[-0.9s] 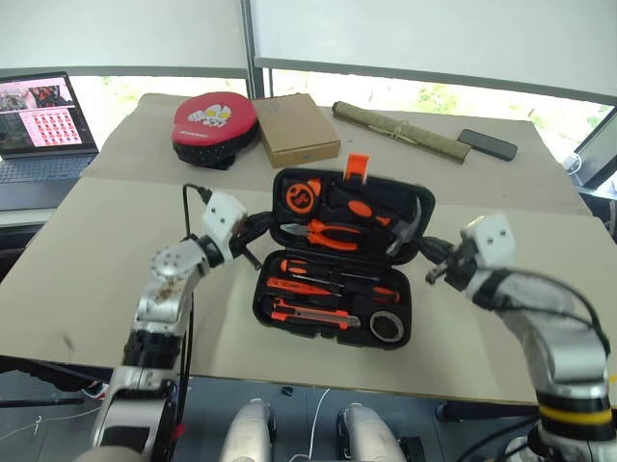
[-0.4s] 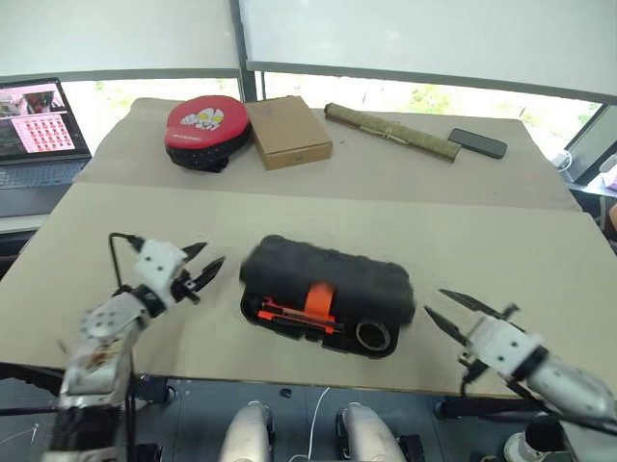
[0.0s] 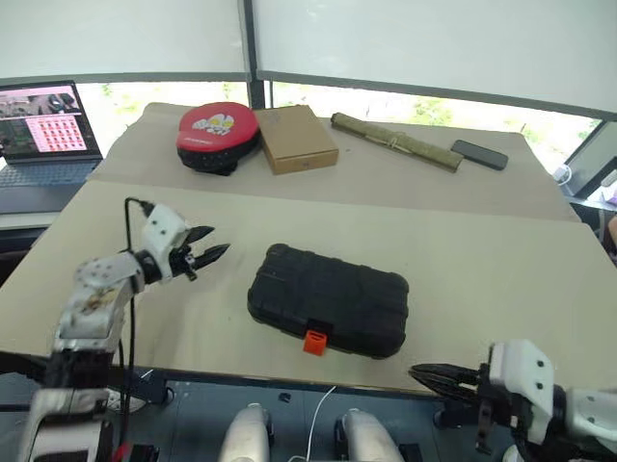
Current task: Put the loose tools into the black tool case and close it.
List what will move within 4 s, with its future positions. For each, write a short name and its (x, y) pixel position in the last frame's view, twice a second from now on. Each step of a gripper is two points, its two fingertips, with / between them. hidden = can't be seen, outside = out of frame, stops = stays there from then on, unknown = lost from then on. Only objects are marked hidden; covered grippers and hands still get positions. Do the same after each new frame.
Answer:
black tool case: (329, 300) (330, 301) (353, 284) (351, 284) (350, 284) (340, 280) (336, 278) (332, 277) (330, 276)
left gripper: (215, 228)/(230, 244) (282, 240)/(284, 243) (278, 270)/(280, 273) (322, 279)/(324, 283) (333, 280)/(335, 284) (339, 280)/(341, 284) (338, 279)/(340, 283) (308, 268)/(309, 279) (273, 256)/(273, 275)
right gripper: (408, 372)/(411, 367) (369, 369)/(371, 365) (409, 298)/(411, 295) (393, 327)/(395, 324) (377, 323)/(379, 320) (380, 309)/(382, 306) (377, 305)/(379, 302) (394, 306)/(398, 297) (416, 309)/(422, 294)

